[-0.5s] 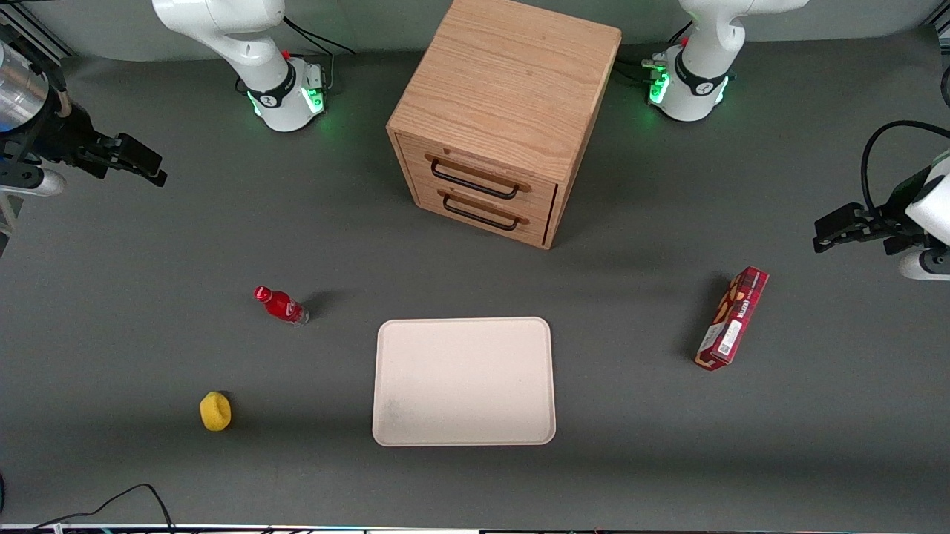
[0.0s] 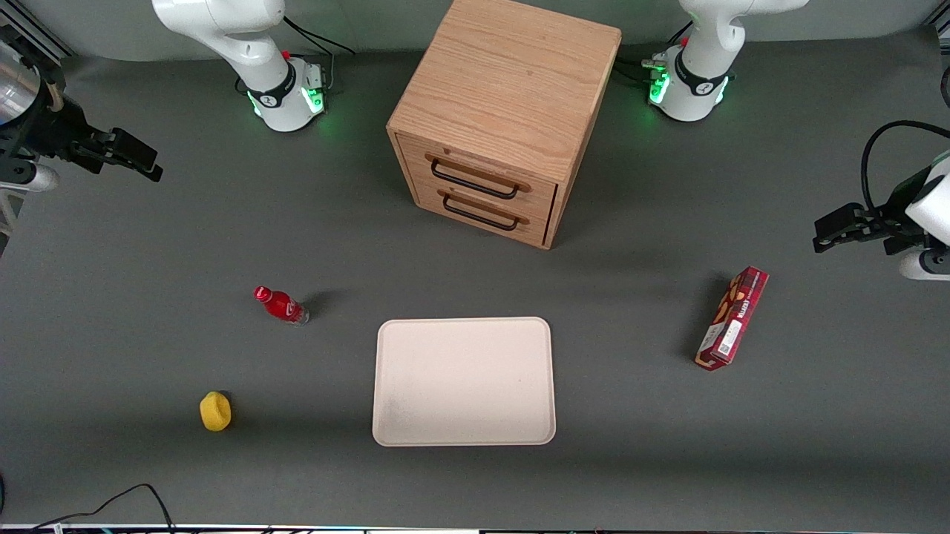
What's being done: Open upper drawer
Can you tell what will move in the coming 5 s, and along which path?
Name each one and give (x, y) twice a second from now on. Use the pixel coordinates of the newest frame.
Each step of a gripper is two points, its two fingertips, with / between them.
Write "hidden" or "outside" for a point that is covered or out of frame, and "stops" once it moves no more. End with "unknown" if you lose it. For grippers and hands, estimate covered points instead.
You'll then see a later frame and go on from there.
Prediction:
wooden upper drawer with black handle: (493, 129) (493, 129) (493, 129) (493, 129) (493, 129) (493, 129) (491, 135) (475, 173) (463, 204) (459, 214) (455, 223)
gripper: (104, 170)/(158, 177) (181, 180)/(230, 160) (341, 175)/(380, 138) (419, 213)/(451, 179) (450, 214)/(479, 178) (456, 211)/(484, 176) (454, 222)/(482, 187) (434, 266)/(465, 234) (412, 301)/(442, 267) (378, 333)/(408, 294) (313, 286)/(358, 245)

